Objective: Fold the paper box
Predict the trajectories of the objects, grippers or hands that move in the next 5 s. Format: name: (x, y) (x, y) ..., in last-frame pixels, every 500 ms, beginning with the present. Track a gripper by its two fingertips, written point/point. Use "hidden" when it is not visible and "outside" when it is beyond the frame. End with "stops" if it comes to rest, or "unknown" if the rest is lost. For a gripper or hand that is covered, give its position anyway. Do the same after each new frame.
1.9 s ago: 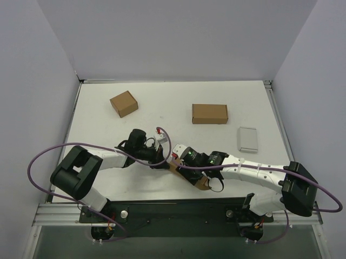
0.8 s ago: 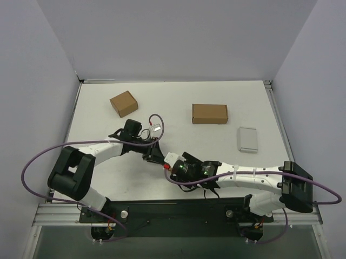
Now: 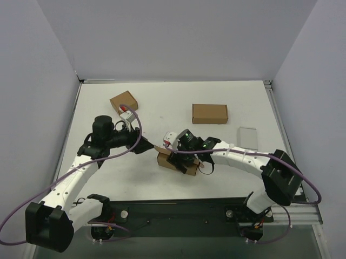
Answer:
robot's left gripper: (147, 140)/(154, 145) (147, 140)/(155, 149) (153, 141)/(159, 152) (153, 143)/(158, 154) (149, 141)/(156, 152) (152, 144)/(158, 156) (156, 150)/(160, 164) (152, 150)/(158, 163) (156, 157)/(157, 159) stops
robot's right gripper: (177, 168)/(183, 157) (179, 159)/(191, 144) (196, 167)/(208, 160) (197, 166)/(205, 162) (201, 162)/(201, 162) (200, 162)/(201, 162) (202, 161)/(202, 161) (202, 161)/(202, 161) (201, 161)/(202, 161) (200, 162)/(204, 159) (202, 161)/(202, 161)

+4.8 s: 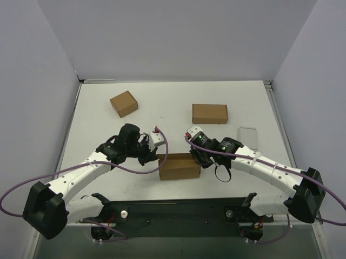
brown cardboard box with folding flaps: (180, 167) (180, 162) (181, 158) (182, 159) (183, 159) (184, 159) (185, 159) (187, 161) (187, 162) (188, 163) (190, 165)
robot's left gripper: (157, 158)/(158, 158) (161, 152)/(161, 153) (162, 148)/(163, 148) (164, 148)/(164, 148) (164, 149)/(165, 149) (166, 150)/(166, 150) (166, 151)/(167, 151) (167, 153)/(168, 153) (168, 154)/(168, 154) (168, 155)/(169, 156) (169, 157)/(170, 157)
robot's right gripper: (202, 161)/(202, 161) (202, 158)/(202, 158) (201, 158)/(201, 158) (201, 158)/(201, 158) (201, 158)/(201, 158) (202, 158)/(202, 158) (202, 159)/(202, 159) (204, 160)/(204, 160) (205, 161)/(205, 161) (208, 164)/(208, 164) (199, 164)/(213, 161)

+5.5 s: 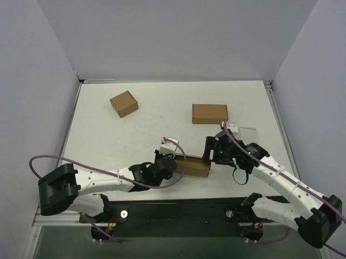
robot's left gripper: (169, 157)/(170, 157) (170, 157)/(171, 157) (165, 157)/(175, 162) (169, 162)/(181, 176) (172, 161)/(184, 177) (172, 149)/(181, 157) (173, 164)/(179, 168) (169, 162)/(179, 169) (167, 158)/(180, 166) (169, 160)/(181, 170) (173, 165)/(184, 177)
robot's right gripper: (203, 158)/(217, 159) (203, 161)/(215, 163) (205, 160)/(215, 162) (204, 158)/(213, 160) (205, 158)/(213, 160) (207, 161)/(215, 163) (207, 161)/(215, 163) (207, 161)/(219, 164) (197, 154)/(211, 159) (198, 161)/(207, 165) (199, 161)/(203, 163)

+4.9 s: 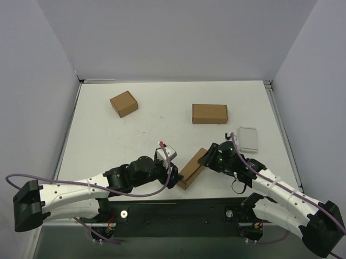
brown cardboard box with folding flaps: (193, 169) (194, 167) (195, 166) (197, 165) (198, 165) (198, 165) (199, 164) (200, 163) (198, 164) (198, 164) (201, 163)
robot's left gripper: (173, 164)/(184, 176) (172, 168)/(182, 179) (174, 167)/(185, 177) (176, 168)/(187, 178) (177, 168)/(188, 177) (177, 168)/(188, 177) (177, 168)/(188, 177) (179, 167)/(190, 176) (178, 166)/(191, 177) (173, 156)/(189, 167) (163, 153)/(178, 161)
robot's right gripper: (199, 161)/(203, 163) (200, 160)/(203, 161) (201, 159)/(203, 161) (202, 159)/(204, 160) (210, 155)/(216, 158) (214, 151)/(219, 154) (214, 148)/(218, 151) (214, 148)/(216, 149) (210, 150)/(219, 154) (199, 158)/(206, 161) (206, 160)/(207, 161)

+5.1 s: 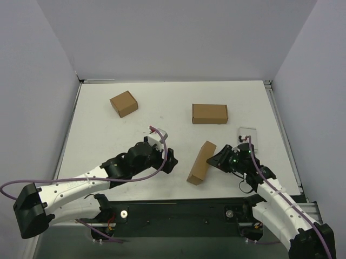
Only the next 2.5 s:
brown cardboard box with folding flaps: (202, 163) (203, 164) (202, 166) (197, 152) (198, 145) (199, 140)
robot's left gripper: (162, 152)/(178, 161) (161, 152)/(177, 160) (151, 146)/(167, 152) (131, 141)/(147, 144) (124, 136)/(140, 138) (121, 134)/(137, 134)
robot's right gripper: (207, 162)/(209, 163) (217, 168)/(226, 174) (205, 176)/(216, 180) (198, 160)/(205, 163) (197, 138)/(208, 147) (223, 125)/(239, 133)

